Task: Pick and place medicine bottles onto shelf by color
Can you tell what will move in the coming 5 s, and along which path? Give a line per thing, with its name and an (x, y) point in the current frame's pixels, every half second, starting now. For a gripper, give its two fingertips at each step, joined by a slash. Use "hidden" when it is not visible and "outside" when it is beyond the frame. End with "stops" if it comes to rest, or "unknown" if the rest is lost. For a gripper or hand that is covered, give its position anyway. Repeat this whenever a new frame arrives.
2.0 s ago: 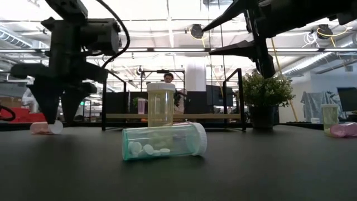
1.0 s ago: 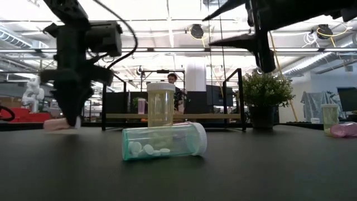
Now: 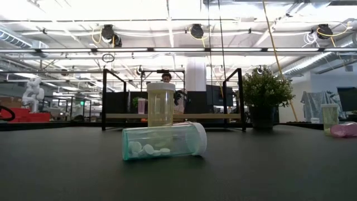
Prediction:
peach pill bottle with white cap: hidden hidden hidden hidden hidden (212, 4) (211, 4) (211, 6) (210, 7) (204, 15) (195, 41)
left gripper: outside outside outside outside (197, 7)/(198, 0) (204, 9)/(206, 0) (207, 10)/(207, 0) (208, 12)/(208, 1) (206, 12)/(208, 2) (199, 18)/(203, 9) (190, 41)/(195, 35)
right gripper: outside outside outside outside (209, 1)/(209, 8) (207, 6)/(208, 18) (207, 7)/(208, 19) (207, 9)/(208, 21) (206, 10)/(207, 21) (213, 9)/(215, 23) (224, 13)/(229, 29)

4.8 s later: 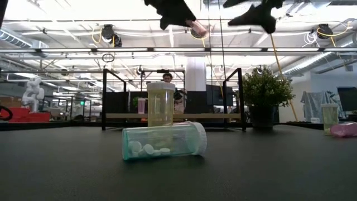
peach pill bottle with white cap: (196, 26) (193, 64) (191, 95) (190, 100) (189, 104) stops
left gripper: (191, 27)/(196, 19) (189, 62)/(195, 59) (188, 91)/(193, 91) (189, 97)/(193, 96) (187, 101)/(190, 100) (183, 103)/(188, 103) (181, 104)/(188, 104) (178, 106)/(186, 105) (177, 100)/(184, 100) (170, 75)/(176, 75) (140, 48)/(147, 43)
right gripper: (223, 6)/(228, 24) (225, 23)/(231, 36) (226, 36)/(234, 46) (224, 39)/(234, 49) (224, 38)/(233, 49) (224, 39)/(233, 49) (224, 39)/(233, 49) (224, 38)/(233, 48) (224, 37)/(233, 48) (223, 34)/(230, 46) (215, 32)/(221, 46)

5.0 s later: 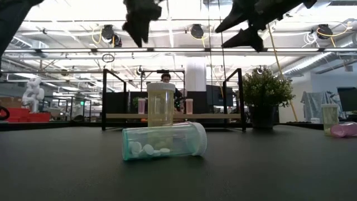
left gripper: (140, 48)/(147, 43) (100, 33)/(103, 23) (50, 43)/(54, 36) outside outside outside outside outside outside outside outside
right gripper: (215, 32)/(221, 46) (186, 36)/(194, 56) (191, 22)/(200, 45) (206, 4)/(214, 25) (216, 13)/(226, 32) (223, 46)/(244, 75) (213, 85)/(233, 103) (200, 115)/(209, 121) (183, 124)/(197, 134) (180, 126)/(197, 134) (177, 129)/(192, 136)

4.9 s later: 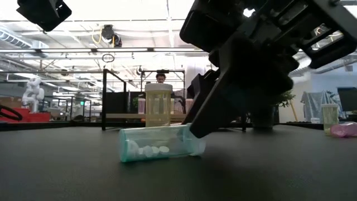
teal pill bottle with white cap: (162, 142) (160, 142) (169, 115) (181, 56) (188, 11) (186, 12) (184, 14) (183, 15) hidden hidden hidden
left gripper: outside outside outside outside (163, 5)/(158, 2) (169, 14)/(165, 8) (176, 23)/(172, 14) (183, 24)/(180, 15) (191, 13)/(189, 8) (199, 3)/(197, 1) outside
right gripper: (178, 127)/(195, 134) (173, 134)/(184, 145) (177, 110)/(183, 110) (185, 50)/(190, 56) (190, 3)/(195, 22) (187, 3)/(193, 22) (185, 4)/(190, 23) (184, 4)/(189, 23) outside outside outside

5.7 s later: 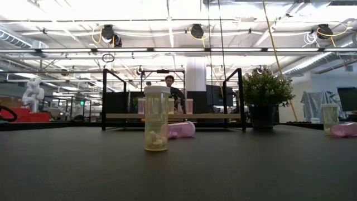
teal pill bottle with white cap: hidden hidden hidden (197, 5) (195, 5) (194, 4) (193, 4) (193, 4) (193, 4) (191, 8) (164, 51)
left gripper: outside outside (186, 2)/(185, 0) outside outside outside outside outside outside (185, 6)/(190, 0) (162, 47)/(167, 45)
right gripper: outside outside outside (191, 5)/(192, 13) (190, 4)/(191, 12) (189, 3)/(189, 11) (188, 3)/(189, 11) (188, 3)/(189, 11) (188, 3)/(189, 11) (189, 9)/(193, 18) (208, 5)/(211, 19)

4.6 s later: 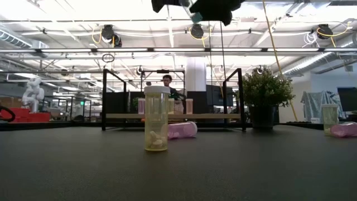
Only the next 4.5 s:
teal pill bottle with white cap: (191, 8) (159, 57) (157, 92) (156, 102) (156, 104) stops
left gripper: (185, 6)/(190, 0) (158, 54)/(163, 52) (154, 87)/(159, 87) (154, 97)/(159, 97) (153, 99)/(159, 99) stops
right gripper: (189, 9)/(194, 19) (211, 5)/(214, 18) (233, 16)/(237, 27) (239, 19)/(244, 29) stops

